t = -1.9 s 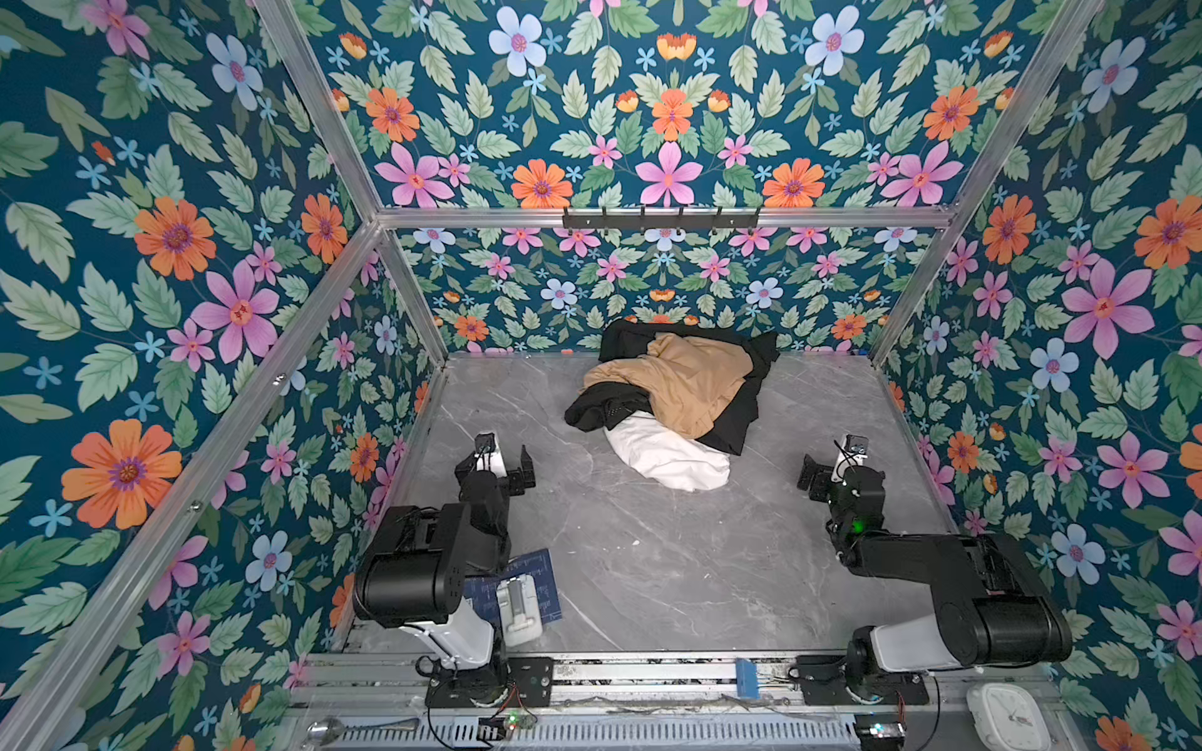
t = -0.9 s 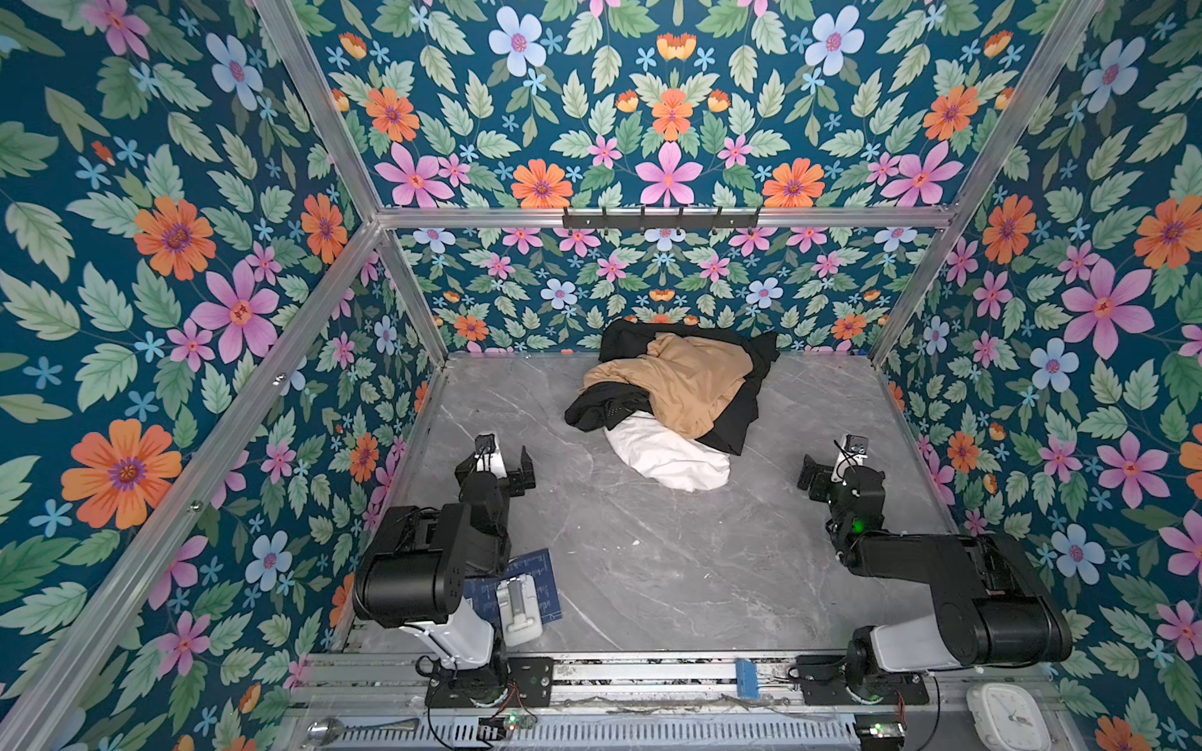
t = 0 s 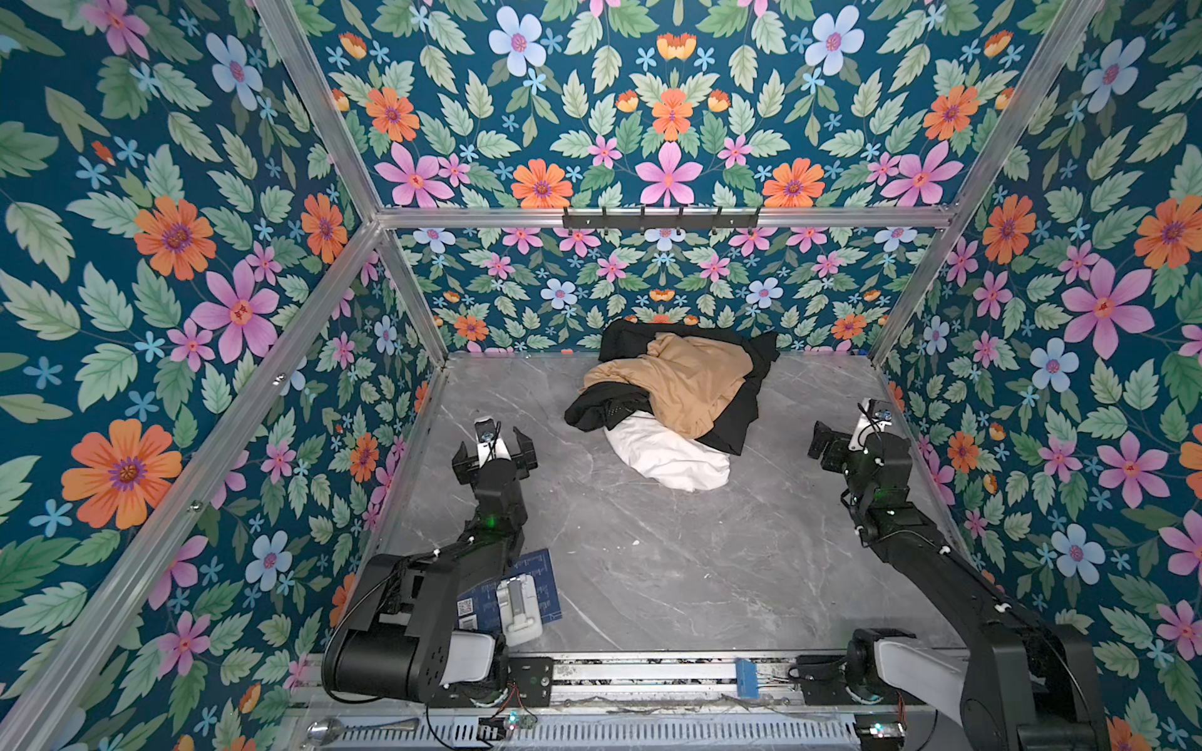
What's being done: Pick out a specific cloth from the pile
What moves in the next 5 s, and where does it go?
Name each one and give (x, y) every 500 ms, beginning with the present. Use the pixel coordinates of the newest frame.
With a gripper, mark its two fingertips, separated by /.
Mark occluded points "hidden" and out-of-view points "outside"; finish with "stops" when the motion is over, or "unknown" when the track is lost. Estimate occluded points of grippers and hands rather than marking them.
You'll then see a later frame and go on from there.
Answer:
robot's left gripper: (464, 444)/(513, 431) (487, 438)/(531, 425) (550, 460)/(582, 449) (586, 464)/(615, 455) (604, 461)/(628, 453) (616, 460)/(638, 451) (622, 460)/(641, 450) (633, 458)/(642, 453) (636, 453)/(640, 451) (638, 446)/(638, 446) (641, 431)/(641, 431)
robot's right gripper: (819, 424)/(868, 434) (756, 444)/(800, 447) (727, 459)/(768, 459) (718, 462)/(758, 462) (713, 462)/(752, 461) stops

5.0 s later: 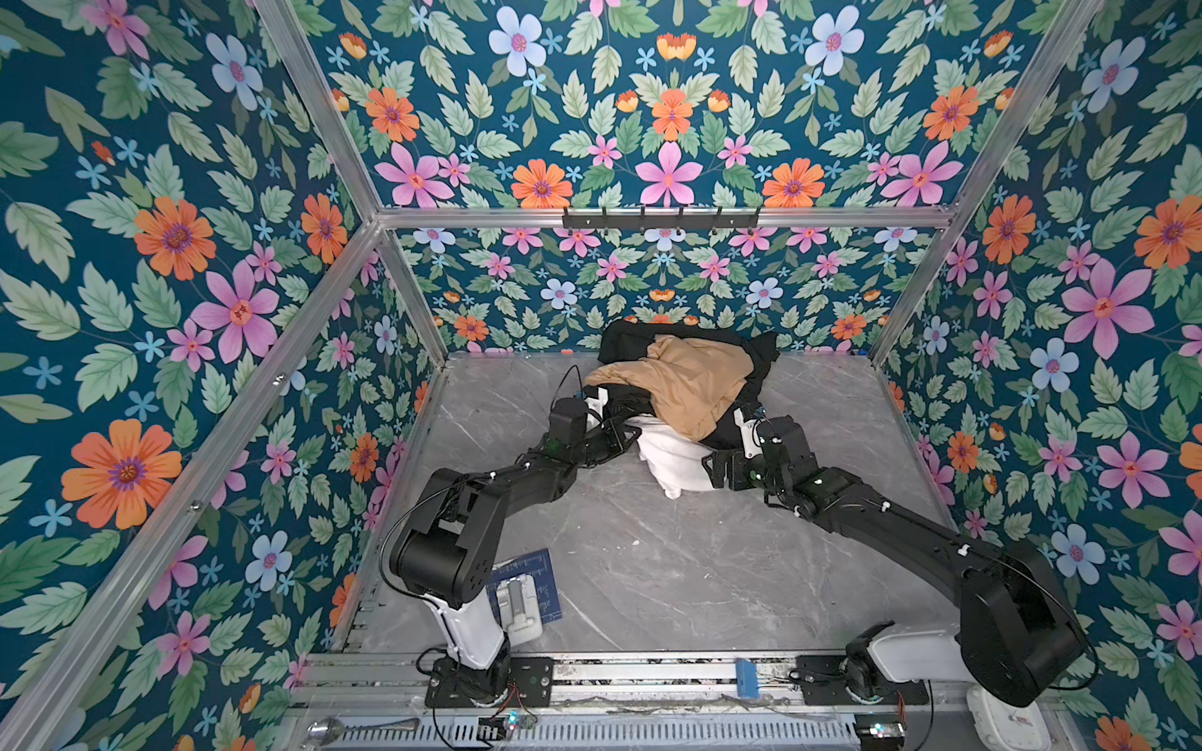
robot's left gripper: (641, 431)/(641, 431) (641, 423)/(641, 423) (644, 411)/(644, 411) (643, 410)/(644, 409) (644, 402)/(644, 402) (644, 398)/(644, 397) (643, 395)/(644, 395) (644, 393)/(644, 393) (647, 397)/(647, 397) stops
robot's right gripper: (705, 460)/(745, 455) (709, 456)/(750, 451) (710, 455)/(752, 449) (712, 454)/(754, 448) (714, 455)/(756, 449) (714, 455)/(757, 449) (715, 454)/(758, 448) (714, 456)/(756, 448) (703, 465)/(739, 450) (696, 490)/(722, 454) (695, 487)/(720, 450)

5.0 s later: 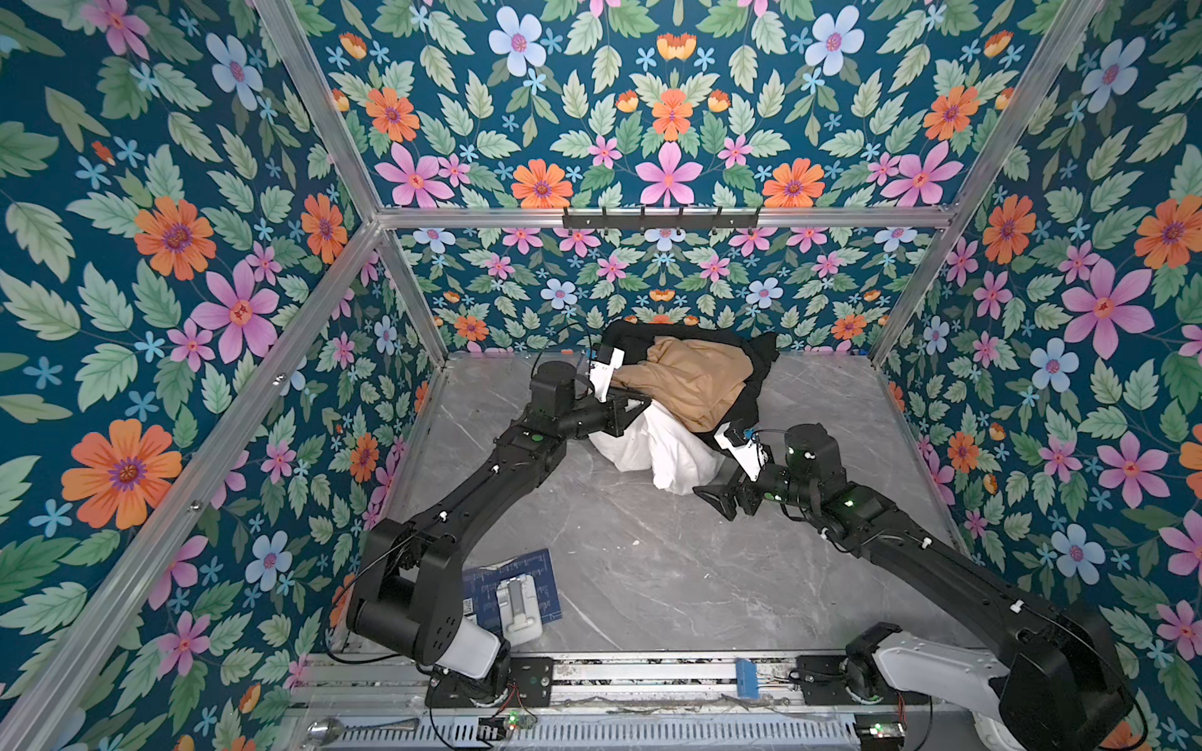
white cloth: (659, 447) (652, 447) (648, 452) (644, 461) (646, 458) (650, 454) (652, 455) (655, 452) (658, 441) (689, 455) (727, 478)
robot's left gripper: (650, 400)/(651, 401) (651, 395)/(651, 395) (651, 389)/(651, 389) (652, 380)/(652, 380) (654, 367)/(655, 367) (658, 348)/(659, 349) (671, 330)/(672, 331) (689, 330)/(689, 331) (694, 328)/(694, 329) (688, 335)/(688, 336) (697, 361)/(697, 362)
robot's right gripper: (695, 488)/(720, 450) (697, 485)/(724, 447) (704, 487)/(731, 448) (709, 487)/(738, 447) (714, 485)/(743, 444) (718, 486)/(747, 443) (707, 502)/(731, 455) (665, 506)/(690, 459) (665, 467)/(676, 454) (699, 451)/(701, 449) (757, 459)/(760, 456)

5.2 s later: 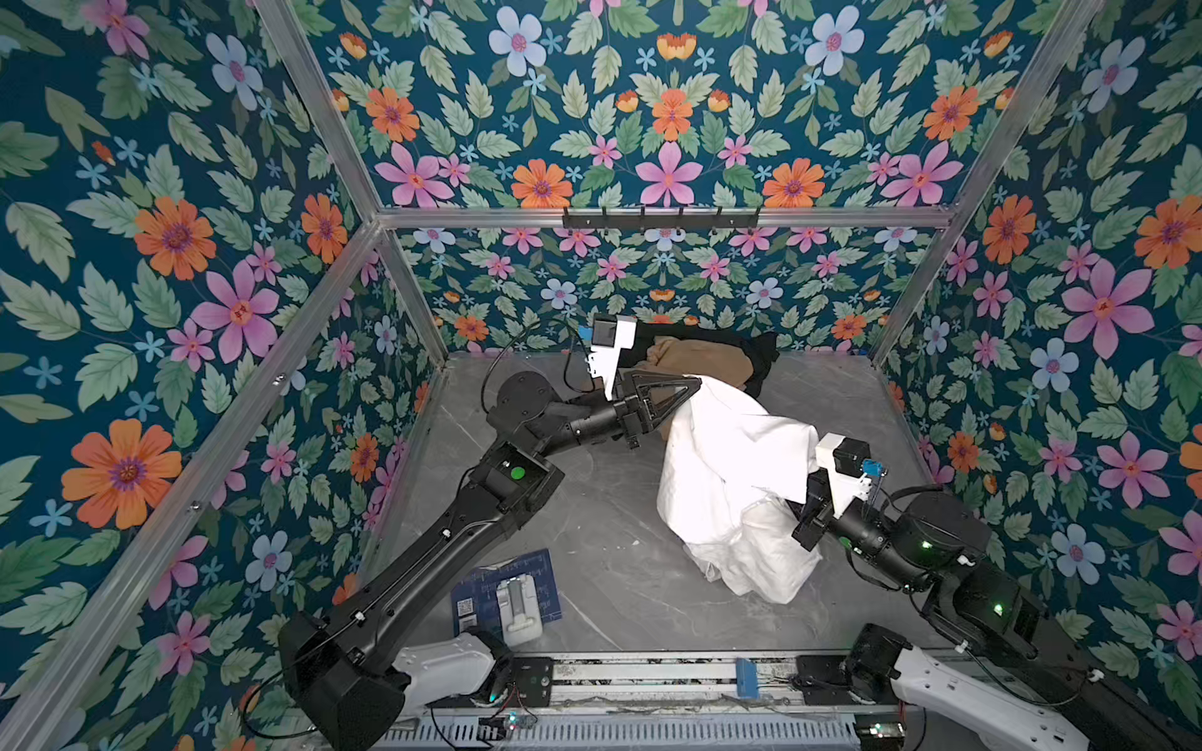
white cloth: (740, 486) (730, 517) (728, 534) (731, 544) (732, 550) (732, 554) (732, 554) (736, 554) (735, 554) (726, 555) (711, 556)
robot's left gripper: (699, 382)/(699, 382) (691, 448)/(691, 448) (686, 490)/(686, 490) (677, 519)/(677, 519) (671, 539)/(672, 539) (668, 551)/(668, 551) (661, 553)/(669, 555) (653, 536)/(670, 540) (636, 509)/(669, 519) stops
robot's right gripper: (764, 466)/(766, 464) (748, 501)/(750, 500) (757, 516)/(759, 515) (771, 537)/(773, 537) (773, 561)/(776, 561) (771, 576)/(781, 579) (769, 574)/(795, 582) (786, 540)/(824, 551) (777, 526)/(820, 551) (749, 533)/(783, 560) (720, 532)/(753, 553)

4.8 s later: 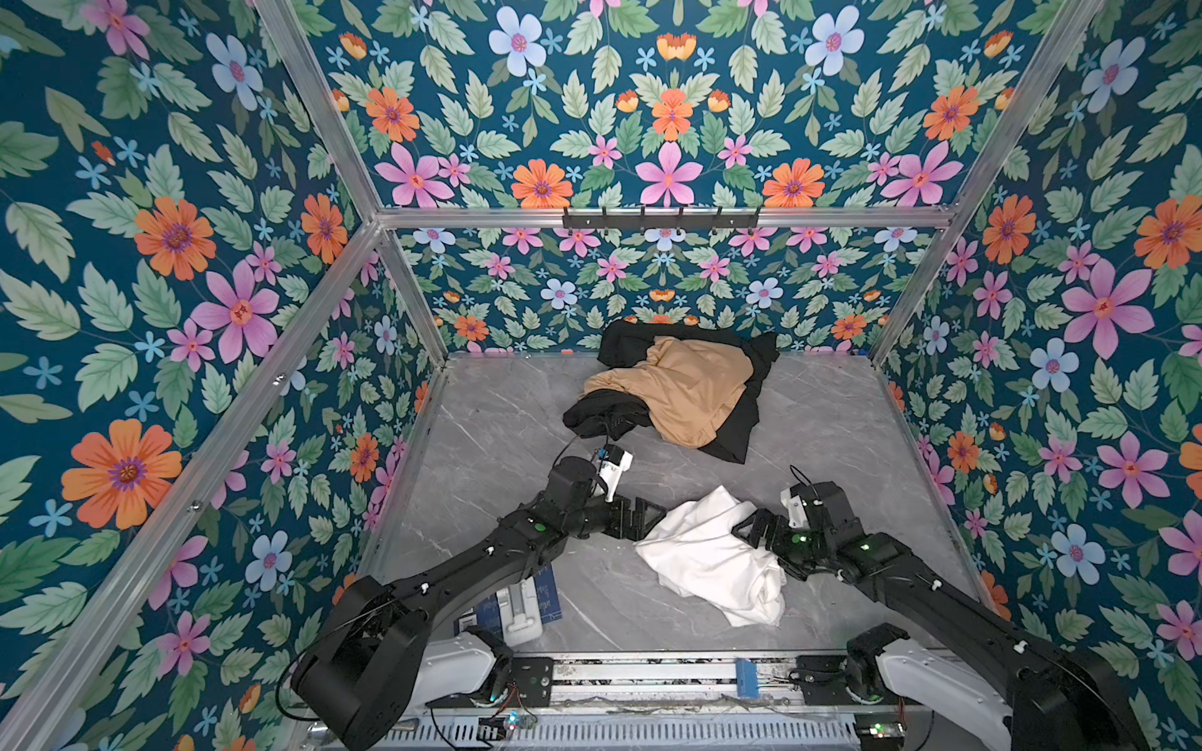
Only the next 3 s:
robot's left gripper: (633, 505)/(665, 513) (625, 498)/(659, 506) (530, 461)/(573, 455) (468, 474)/(509, 465) (468, 470)/(512, 461) (465, 462)/(511, 452) (469, 457)/(515, 449)
robot's right gripper: (733, 531)/(765, 555) (730, 514)/(764, 531) (786, 485)/(833, 492) (811, 472)/(862, 478) (805, 464)/(853, 470) stops

